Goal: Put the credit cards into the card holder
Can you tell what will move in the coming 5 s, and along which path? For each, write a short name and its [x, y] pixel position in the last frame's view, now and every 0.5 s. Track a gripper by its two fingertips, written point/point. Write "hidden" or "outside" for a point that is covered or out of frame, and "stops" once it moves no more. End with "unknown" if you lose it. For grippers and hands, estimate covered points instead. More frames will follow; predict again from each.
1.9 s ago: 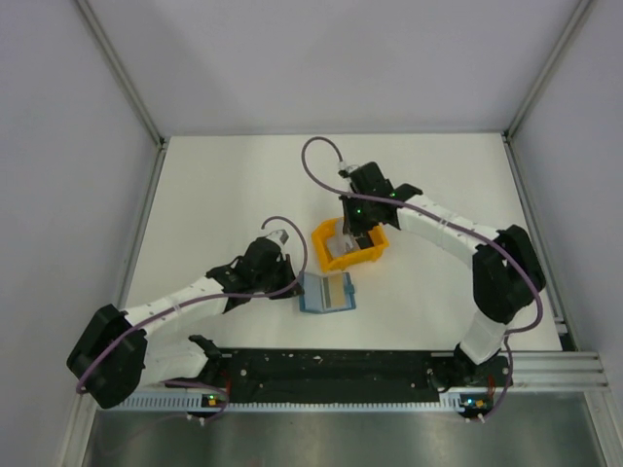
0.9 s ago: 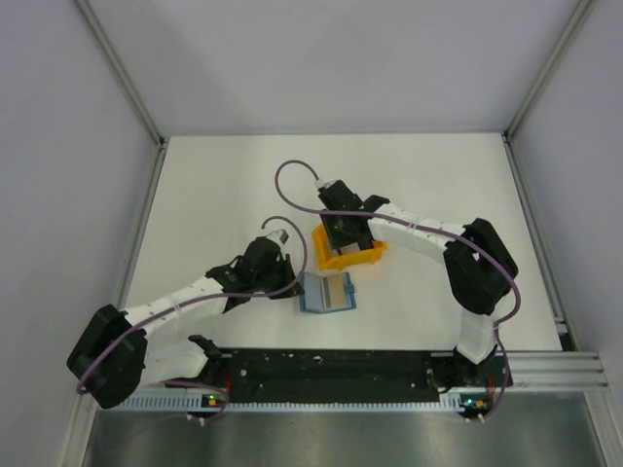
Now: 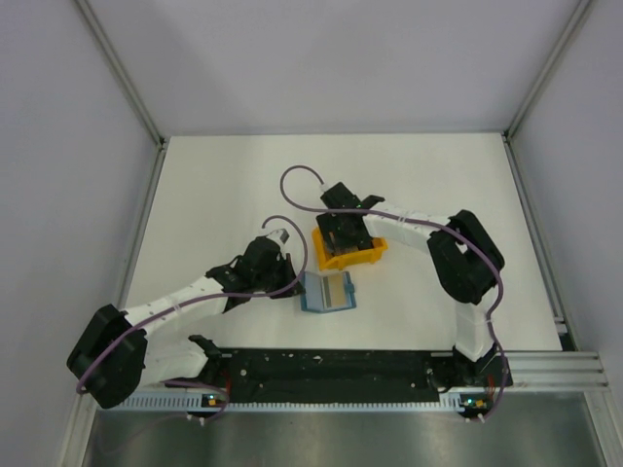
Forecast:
blue card holder: [327, 293] [327, 293] [327, 293] [325, 292] [321, 299] stops
grey credit card with black stripe: hidden [342, 244] [348, 240] [350, 226] [330, 270] [323, 295] [324, 298] stops
robot's left gripper: [303, 290]/[303, 290] [303, 290]/[303, 290] [303, 290]/[303, 290] [303, 290]/[303, 290] [292, 304]/[292, 304] stops
robot's right gripper: [332, 250]/[355, 242] [340, 236]/[344, 235] [342, 236]/[342, 236] [345, 211]/[345, 211] [324, 276]/[324, 276] [325, 288]/[325, 288] [319, 288]/[319, 288] [321, 291]/[321, 291] [324, 291]/[324, 291] [323, 292]/[323, 292] [319, 292]/[319, 292]

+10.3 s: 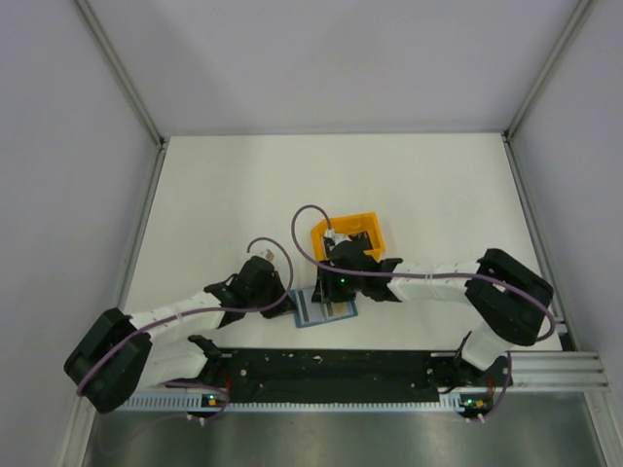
blue card holder: [324, 306] [324, 305] [324, 303] [324, 303] [321, 306] [316, 307] [312, 306] [308, 306] [314, 306] [320, 308] [322, 309]
robot's left gripper: [297, 308]/[297, 308] [298, 295]/[298, 295] [309, 299]/[313, 298] [320, 297]/[323, 297] [321, 304]/[325, 303] [320, 305]/[323, 305] [320, 305]/[323, 304] [319, 304]/[322, 303] [307, 292]/[311, 291] [308, 301]/[311, 301] [308, 299]/[311, 299]
robot's right gripper: [313, 298]/[324, 297] [340, 294]/[355, 292] [330, 303]/[345, 301] [342, 308]/[356, 305] [349, 313]/[358, 297] [334, 317]/[338, 300] [327, 314]/[331, 297] [320, 306]/[321, 302] [327, 308]/[327, 306] [326, 300]/[326, 299] [333, 307]/[338, 295]

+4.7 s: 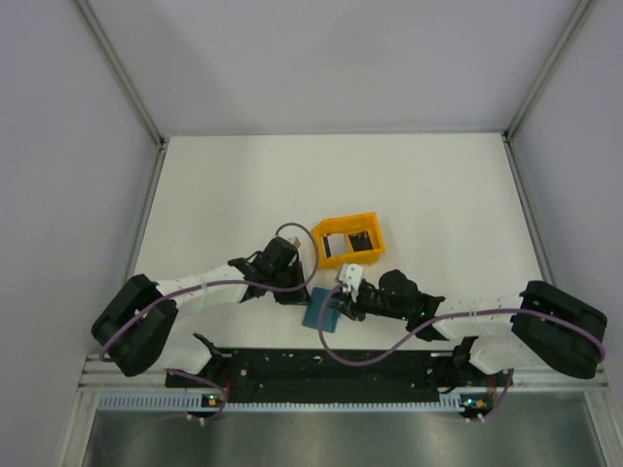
blue card holder: [322, 309] [322, 309] [316, 310] [308, 308] [312, 308] [316, 307] [320, 309] stops
robot's left gripper: [307, 302]/[310, 301] [313, 297]/[316, 297] [318, 303]/[321, 303] [317, 303]/[319, 302] [303, 290]/[306, 290] [304, 298]/[305, 297] [317, 304]/[318, 304] [317, 306]/[317, 306] [304, 305]/[306, 305] [306, 315]/[309, 314] [305, 315]/[308, 314]
robot's right gripper: [327, 302]/[330, 296] [336, 315]/[340, 302] [328, 317]/[331, 304] [320, 306]/[320, 306] [327, 306]/[327, 306] [331, 302]/[331, 302] [330, 304]/[332, 299] [329, 288]/[335, 283] [346, 313]/[346, 313] [347, 317]/[348, 317] [348, 304]/[352, 303]

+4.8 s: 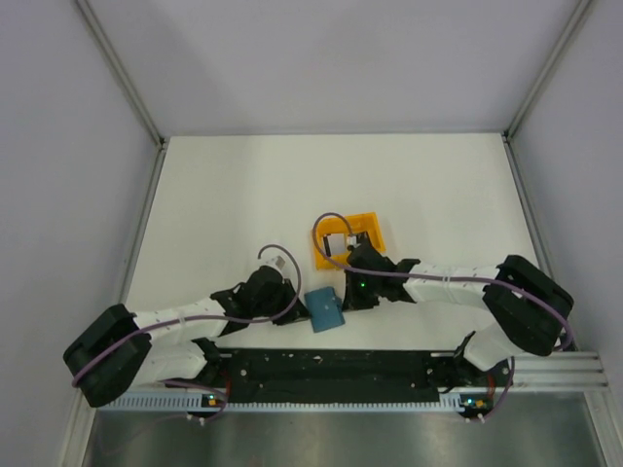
robot's left gripper: [308, 316]/[311, 315] [307, 304]/[310, 303] [308, 307]/[311, 306] stops
robot's right gripper: [343, 307]/[345, 307] [338, 289]/[346, 287] [334, 295]/[343, 292] [332, 299]/[341, 297] [338, 297]/[339, 297] [336, 298]/[339, 297] [336, 298]/[338, 298] [335, 298]/[338, 297] [333, 297]/[340, 295] [334, 299]/[340, 297] [338, 299]/[338, 299]

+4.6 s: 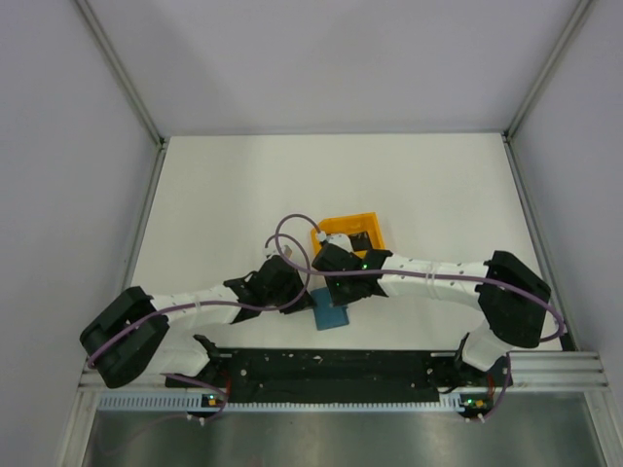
robot's left gripper: [313, 304]/[315, 303] [313, 304]/[315, 303] [313, 304]/[315, 303] [313, 304]/[315, 303] [313, 304]/[315, 303] [316, 301]/[319, 300] [324, 302]/[326, 301] stops

